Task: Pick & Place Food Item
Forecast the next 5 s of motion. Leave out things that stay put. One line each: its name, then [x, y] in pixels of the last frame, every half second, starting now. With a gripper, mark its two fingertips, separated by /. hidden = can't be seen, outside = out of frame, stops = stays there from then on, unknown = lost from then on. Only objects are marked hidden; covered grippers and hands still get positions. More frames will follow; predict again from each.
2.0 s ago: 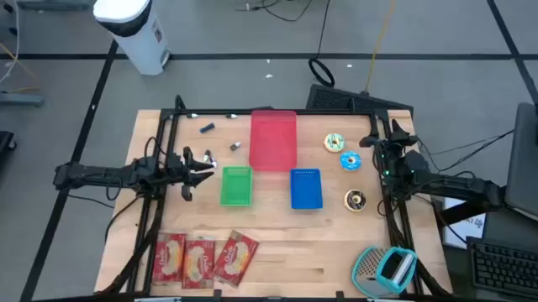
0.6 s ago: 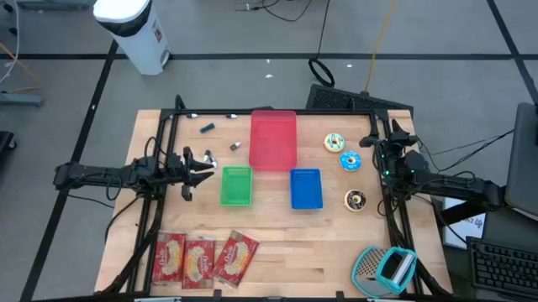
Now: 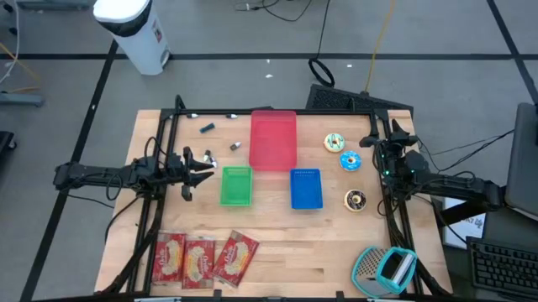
robot's right gripper: [373, 121]/[390, 121] [373, 121]/[390, 121] [373, 121]/[390, 121] [373, 121]/[390, 121] [373, 121]/[390, 121] [373, 121]/[390, 121] [373, 121]/[390, 121] [373, 121]/[390, 121] [351, 134]/[364, 128] [338, 148]/[348, 138] [340, 144]/[350, 135]

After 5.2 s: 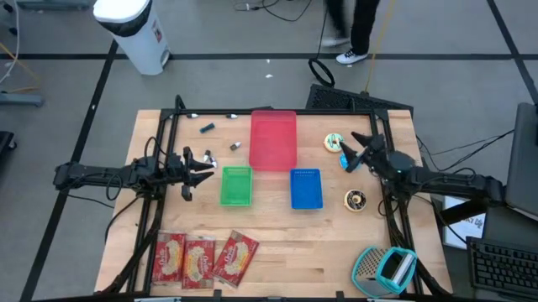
white donut with teal stripes: [334, 143] [334, 143] [334, 143] [334, 143] [334, 144] [330, 142] [316, 151] [301, 173] [298, 179] stops
robot's right gripper: [341, 141]/[351, 132] [330, 128]/[343, 121] [331, 137]/[343, 131] [335, 141]/[348, 134] [334, 143]/[341, 139] [335, 139]/[337, 138] [318, 145]/[319, 144] [303, 170]/[304, 169] [299, 174]/[300, 173] [301, 176]/[301, 175] [299, 180]/[300, 172]

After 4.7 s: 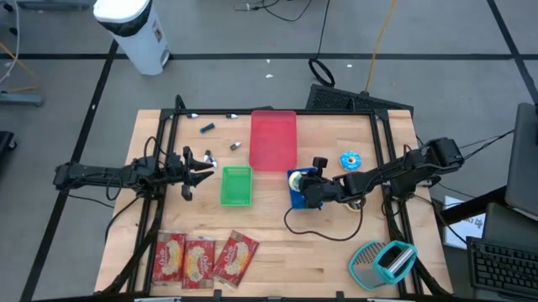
blue frosted donut: [351, 160] [351, 160] [351, 160] [351, 160] [351, 160] hidden [351, 160] [351, 160] [350, 160] [336, 156] [317, 164]
robot's right gripper: [299, 177]/[300, 175] [299, 181]/[300, 171] [299, 180]/[300, 170] [298, 180]/[299, 170] [298, 175]/[300, 165] [331, 158]/[338, 151] [338, 163]/[346, 158] [341, 167]/[349, 162] [346, 163]/[348, 162] [335, 158]/[335, 157] [311, 171]/[311, 170]

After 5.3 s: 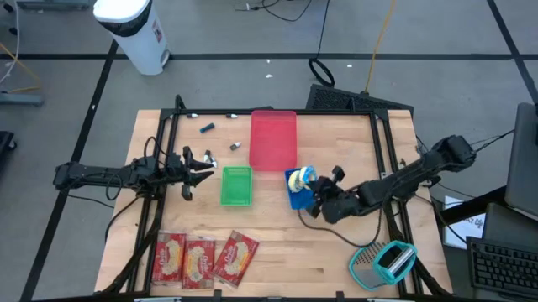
blue frosted donut: [308, 176] [305, 181] [303, 181] [299, 186] [299, 189] [303, 197] [303, 195] [301, 190] [300, 186] stops
robot's right gripper: [307, 182]/[307, 181] [303, 187]/[304, 187] [302, 190]/[305, 185] [294, 195]/[299, 186] [296, 194]/[299, 185] [311, 198]/[312, 187] [307, 202]/[306, 191] [303, 190]/[302, 180] [302, 176]/[303, 167] [302, 175]/[304, 165] [332, 187]/[336, 177]

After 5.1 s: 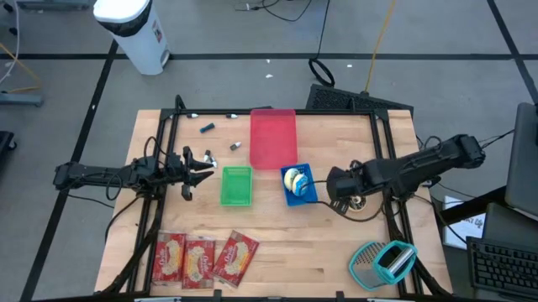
chocolate frosted donut: [355, 200] [355, 200] [355, 200] hidden hidden hidden [301, 190] stops
robot's right gripper: [338, 192]/[342, 183] [348, 199]/[354, 192] [348, 203]/[354, 197] [347, 203]/[352, 198] [329, 194]/[329, 193] [301, 193]/[302, 192] [297, 194]/[298, 192] [295, 200]/[298, 193] [292, 202]/[297, 190] [303, 188]/[307, 176] [321, 174]/[325, 163]

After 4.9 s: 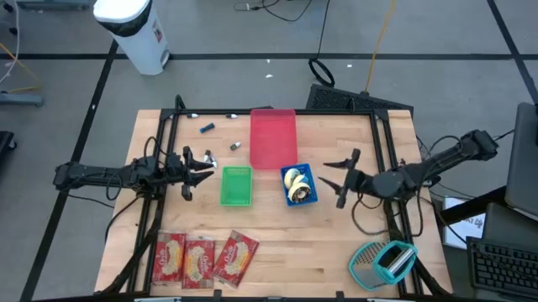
robot's left gripper: [214, 166]/[214, 172] [213, 164]/[213, 170] [212, 164]/[213, 170] [212, 164]/[213, 170] [212, 159]/[213, 165] [214, 154]/[216, 159] [202, 136]/[207, 138] [200, 130]/[206, 132] [201, 118]/[208, 119] [204, 120]/[215, 123] [205, 126]/[217, 129]
robot's right gripper: [319, 176]/[323, 164] [324, 178]/[325, 169] [330, 171]/[330, 168] stops

